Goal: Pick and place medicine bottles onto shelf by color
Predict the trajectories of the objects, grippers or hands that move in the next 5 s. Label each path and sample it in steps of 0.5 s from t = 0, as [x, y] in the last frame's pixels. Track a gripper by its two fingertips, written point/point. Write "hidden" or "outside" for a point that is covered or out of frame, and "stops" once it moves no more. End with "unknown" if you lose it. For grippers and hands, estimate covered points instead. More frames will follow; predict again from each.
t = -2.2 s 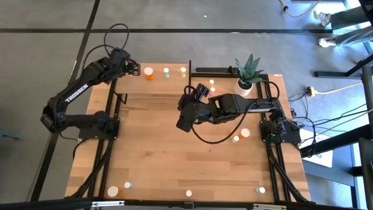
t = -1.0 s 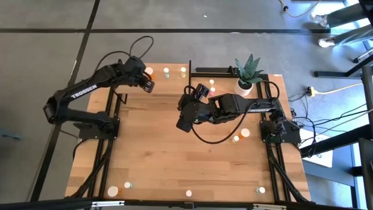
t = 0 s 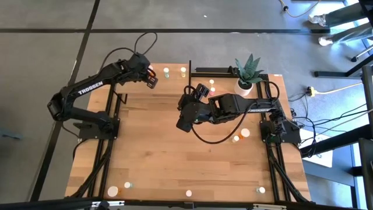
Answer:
robot's left gripper: [149, 74]/[149, 74] [156, 79]/[156, 79] [157, 96]/[157, 96] [142, 109]/[142, 109] [136, 108]/[136, 108] [136, 108]/[136, 108] [136, 108]/[136, 108] [136, 108]/[136, 108] [136, 108]/[136, 108] [136, 113]/[136, 113] [135, 117]/[135, 117]
robot's right gripper: [178, 108]/[184, 97] [178, 108]/[184, 97] [178, 108]/[184, 97] [178, 108]/[184, 97] [179, 117]/[185, 108] [195, 126]/[204, 119] [201, 123]/[209, 116] [222, 133]/[232, 132] [228, 139]/[238, 140] [231, 144]/[240, 146] [232, 140]/[242, 143]

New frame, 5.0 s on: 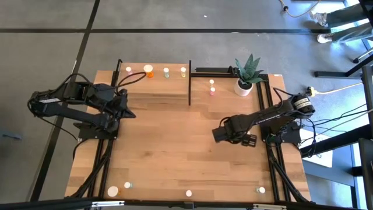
robot's right gripper: [232, 140]/[242, 143] [232, 141]/[241, 143] [230, 141]/[239, 143] [230, 139]/[239, 141] [233, 140]/[237, 140] [220, 138]/[224, 138] [205, 126]/[209, 125] [198, 123]/[201, 121] [189, 131]/[191, 128] [198, 132]/[200, 129] [199, 131]/[202, 128]

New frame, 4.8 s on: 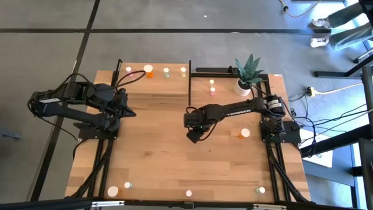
robot's left gripper: [136, 116]/[136, 116] [136, 116]/[136, 116] [135, 117]/[135, 117] [135, 117]/[135, 117] [135, 117]/[135, 117] [135, 117]/[135, 117] [135, 117]/[135, 117] [135, 117]/[135, 117] [135, 117]/[135, 117] [135, 117]/[135, 117] [150, 118]/[150, 118]
robot's right gripper: [199, 132]/[202, 129] [199, 131]/[201, 128] [199, 131]/[201, 128] [198, 129]/[201, 127] [197, 130]/[200, 127] [196, 129]/[199, 126] [195, 128]/[198, 125] [194, 128]/[199, 124] [194, 126]/[199, 122] [190, 119]/[194, 113] [193, 120]/[197, 112]

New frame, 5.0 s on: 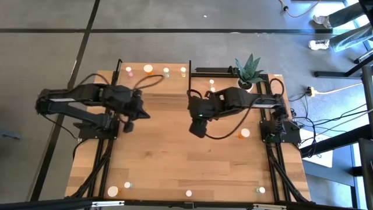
robot's left gripper: [150, 118]/[150, 118] [175, 123]/[175, 123] [189, 128]/[189, 128] [188, 129]/[188, 129] [173, 119]/[173, 119] [156, 109]/[156, 109] stops
robot's right gripper: [193, 120]/[197, 112] [203, 123]/[206, 115] [206, 126]/[208, 117] [201, 125]/[203, 117] [197, 133]/[198, 125] [192, 136]/[192, 129] [193, 132]/[193, 125] [192, 132]/[191, 123] [195, 127]/[195, 118] [196, 127]/[196, 118] [199, 126]/[201, 116]

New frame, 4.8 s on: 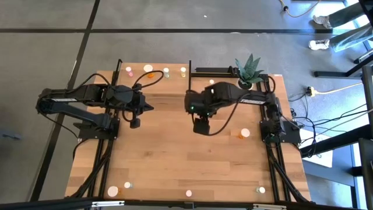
small yellow bottle with white cap: hidden [196, 127] [196, 127] [196, 127] [196, 127] [196, 127] [196, 127] hidden hidden hidden [184, 84]
robot's right gripper: [197, 124]/[199, 114] [203, 130]/[205, 122] [198, 131]/[199, 122] [197, 128]/[198, 120] [196, 129]/[196, 121] [196, 130]/[196, 122] [196, 129]/[196, 124] [192, 126]/[192, 122] [185, 104]/[187, 99] [186, 87]/[188, 83] [184, 87]/[186, 82]

